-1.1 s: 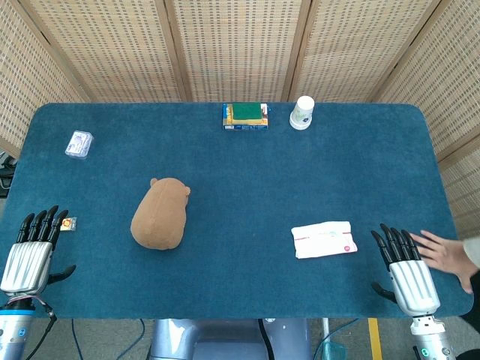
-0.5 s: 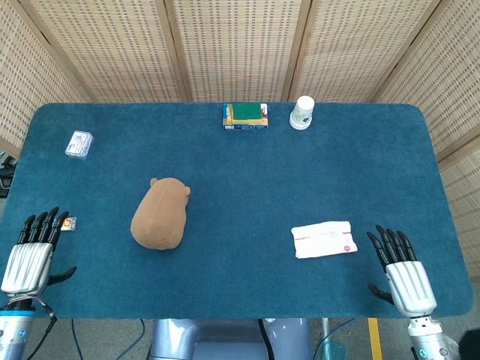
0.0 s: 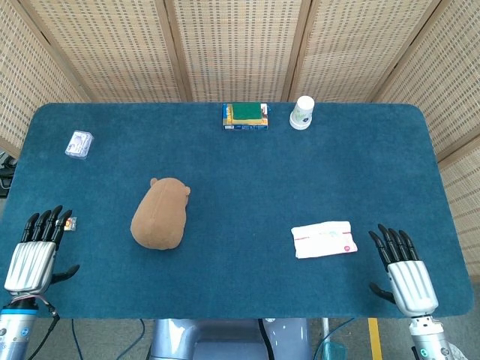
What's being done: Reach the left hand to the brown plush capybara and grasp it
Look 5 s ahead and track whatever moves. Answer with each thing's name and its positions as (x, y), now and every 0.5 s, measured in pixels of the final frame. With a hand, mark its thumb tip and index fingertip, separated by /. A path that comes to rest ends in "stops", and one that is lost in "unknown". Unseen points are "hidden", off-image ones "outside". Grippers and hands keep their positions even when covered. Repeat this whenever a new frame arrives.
left robot hand: (79, 265)/(71, 211) (87, 241)/(83, 198) (99, 199)/(99, 171) (121, 184)/(120, 168) (138, 183)/(138, 171) (147, 182)/(148, 173) (152, 185)/(153, 176) (155, 185)/(156, 177) (158, 184)/(160, 177) stops
right robot hand: (370, 283)/(369, 232) (373, 279)/(374, 227) (377, 274)/(379, 223) (381, 272)/(384, 221) (383, 271)/(385, 220) (383, 271)/(385, 220) (383, 271)/(385, 220) (381, 271)/(385, 220) stops

